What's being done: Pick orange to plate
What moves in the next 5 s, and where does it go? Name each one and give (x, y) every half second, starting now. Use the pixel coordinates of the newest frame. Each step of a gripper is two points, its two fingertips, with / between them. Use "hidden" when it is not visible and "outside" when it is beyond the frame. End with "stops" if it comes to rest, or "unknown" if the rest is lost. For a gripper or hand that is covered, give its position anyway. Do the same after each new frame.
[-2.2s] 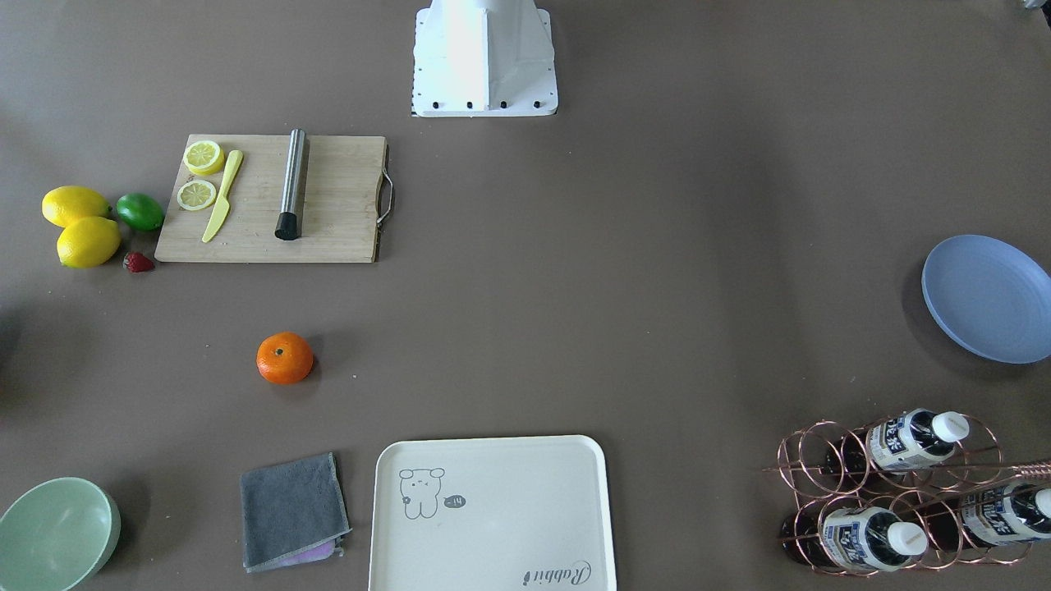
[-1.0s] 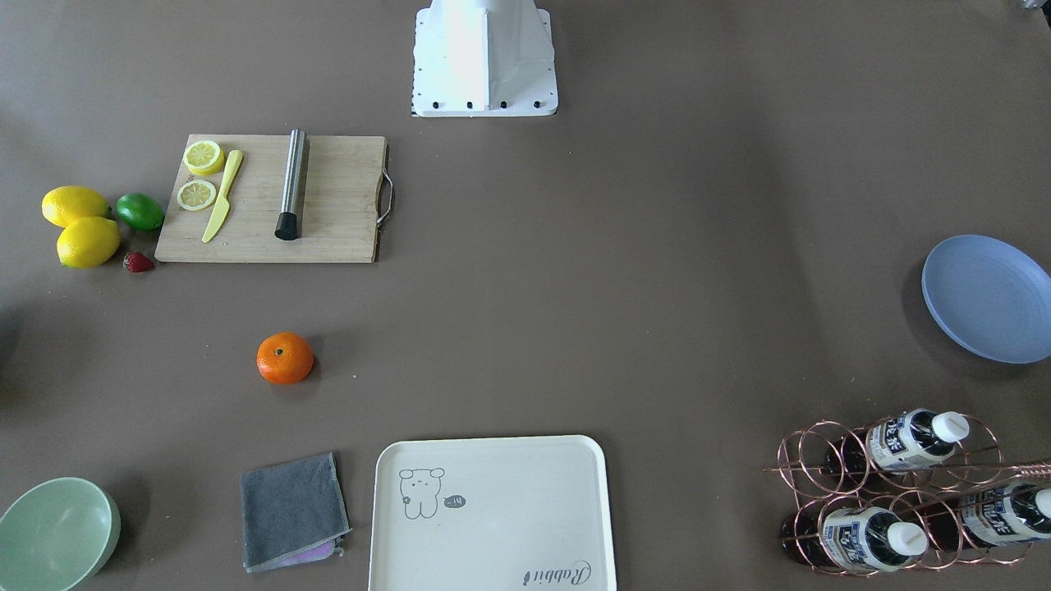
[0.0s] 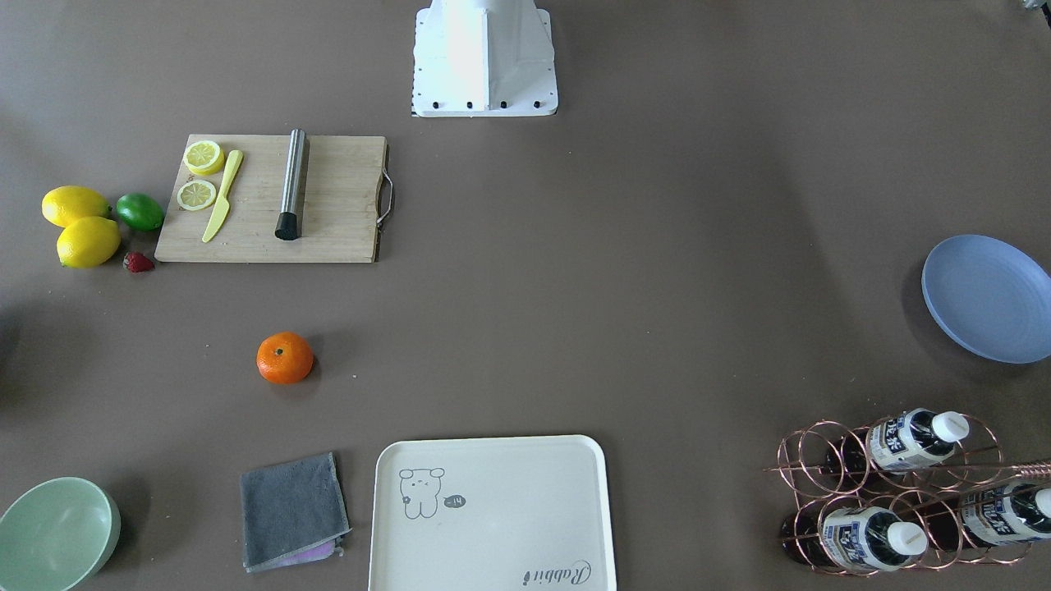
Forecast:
blue plate: (990, 297) (990, 297) (990, 297) (990, 297) (972, 306) (948, 318) (923, 330) (743, 313) (576, 296) (541, 286) (506, 276)
robot's left gripper: outside outside/(1047, 291) outside/(1040, 295) outside/(1039, 293) outside/(1045, 296) outside (994, 320)/(992, 320) (807, 297)/(805, 297) (640, 280)/(638, 280) (561, 266)/(559, 267) (555, 268)/(553, 268)
robot's right gripper: outside outside outside outside outside outside outside outside (71, 280)/(1, 301) (184, 299)/(116, 317) (278, 316)/(216, 329)

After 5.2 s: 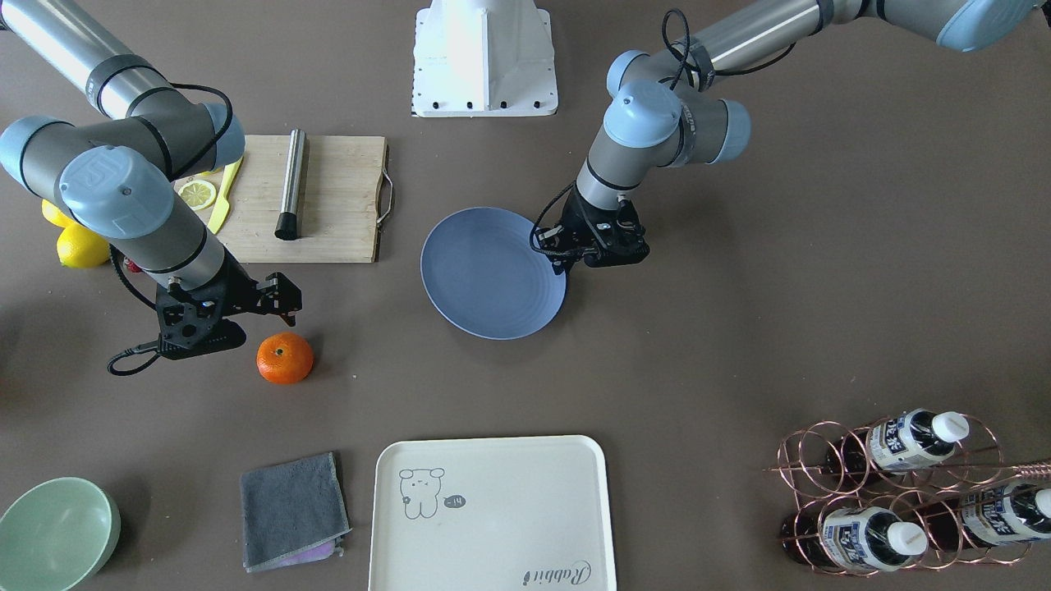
orange: (284, 358) (284, 358) (284, 358) (342, 333) (412, 303) (466, 275) (485, 258) stops
robot's left gripper: (558, 270)/(555, 271) (570, 272)/(544, 275) (573, 269)/(535, 272) (573, 266)/(535, 269) (636, 260)/(597, 260) (703, 275)/(662, 275) (707, 274)/(663, 274) (707, 269)/(661, 269) (793, 268)/(738, 267) (958, 251)/(893, 242) outside/(994, 211)
robot's right gripper: (291, 322)/(228, 335) (308, 342)/(245, 354) (311, 358)/(249, 369) (318, 361)/(270, 369) (417, 324)/(370, 332) (499, 272)/(454, 278) (510, 262)/(466, 267) (517, 262)/(461, 268) (389, 285)/(328, 294) (92, 290)/(22, 307) outside

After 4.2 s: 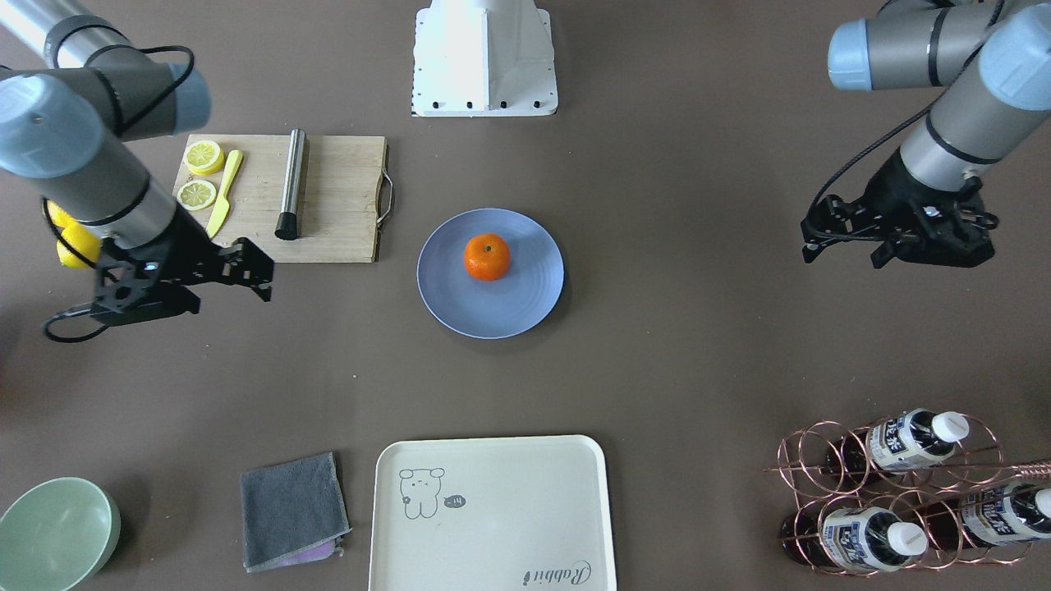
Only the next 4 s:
robot's left gripper: (866, 265)/(805, 260) (1016, 234)/(951, 226) outside/(1013, 210) outside/(1032, 216) outside/(1048, 216) outside/(1049, 215) outside outside outside
robot's right gripper: (269, 297)/(204, 309) outside outside outside outside outside outside outside outside

